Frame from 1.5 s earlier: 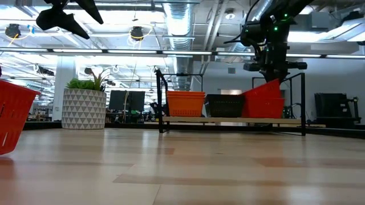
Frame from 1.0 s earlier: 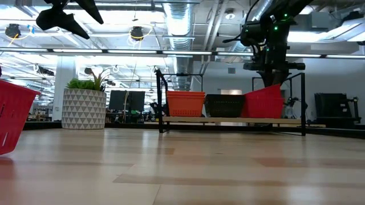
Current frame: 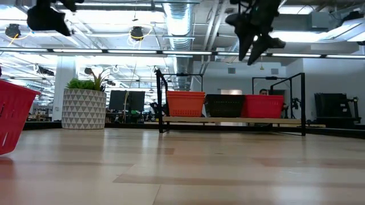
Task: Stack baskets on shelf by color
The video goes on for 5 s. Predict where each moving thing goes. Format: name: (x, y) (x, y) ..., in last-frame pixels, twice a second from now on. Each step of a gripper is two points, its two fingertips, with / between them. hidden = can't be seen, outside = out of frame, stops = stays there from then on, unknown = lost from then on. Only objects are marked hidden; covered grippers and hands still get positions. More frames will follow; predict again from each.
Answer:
red plastic basket: (10, 116) (10, 116) (10, 116) (16, 116) (31, 117) (78, 115) (106, 114) (109, 115) (111, 117) (240, 122) (336, 126)
robot's left gripper: (70, 36)/(76, 14) (21, 13)/outside outside outside outside (154, 98)/(179, 61) (99, 58)/(110, 19) outside outside (209, 116)/(232, 83) (213, 32)/outside
robot's right gripper: (238, 59)/(247, 63) (236, 23)/(246, 33) (248, 6)/(256, 21) (248, 19)/(256, 37) (239, 12)/(248, 31) (236, 16)/(246, 33) (250, 3)/(260, 23) (254, 6)/(262, 25) (247, 11)/(254, 28) (258, 32)/(264, 44) (310, 44)/(311, 44)

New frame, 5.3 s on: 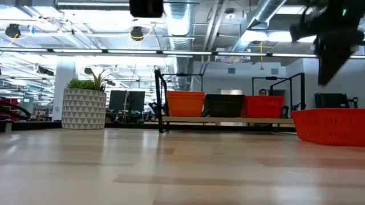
red plastic basket: (336, 126) (336, 126) (345, 123) (350, 125) (352, 127) (352, 120) (304, 91) (256, 70) (255, 78) (253, 84) (258, 90)
robot's left gripper: outside outside outside outside outside outside (143, 6)/outside (148, 16)/outside (148, 14)/outside (146, 7)/outside (144, 10)/outside
robot's right gripper: (322, 82)/(321, 81) (315, 108)/(309, 106) (321, 118)/(314, 117) (335, 100)/(323, 104) (363, 112)/(344, 114) (358, 119)/(354, 119) (309, 96)/(309, 96) (254, 46)/(254, 46) (260, 71)/(260, 71) (260, 73)/(261, 73) (260, 76)/(264, 76)

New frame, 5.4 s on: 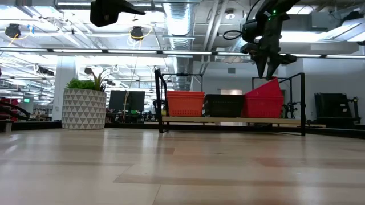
red plastic basket: (262, 96) (262, 96) (262, 96) (263, 97) (263, 104) stops
robot's left gripper: (143, 12)/outside (143, 14)/outside (140, 18)/outside (141, 19)/outside (140, 10)/outside outside outside (101, 21)/outside (91, 38)/(83, 13) (85, 44)/(66, 18) (83, 43)/(63, 16)
robot's right gripper: (258, 75)/(266, 77) (255, 73)/(261, 75) (252, 79)/(258, 81) (259, 79)/(265, 81) (255, 68)/(260, 70) outside outside outside/(266, 9) (291, 5)/(284, 15) (298, 17)/(290, 27) (297, 41)/(290, 51)

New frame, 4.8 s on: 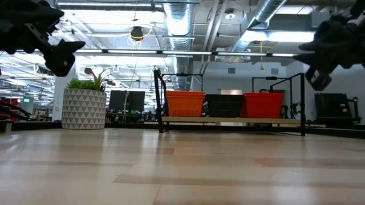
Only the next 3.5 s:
robot's left gripper: (83, 44)/(62, 17) (79, 39)/(54, 11) (75, 37)/(46, 9) (77, 39)/(49, 12) stops
robot's right gripper: (297, 45)/(291, 55) (314, 13)/(301, 23) (318, 29)/(305, 38) (318, 43)/(306, 52) stops

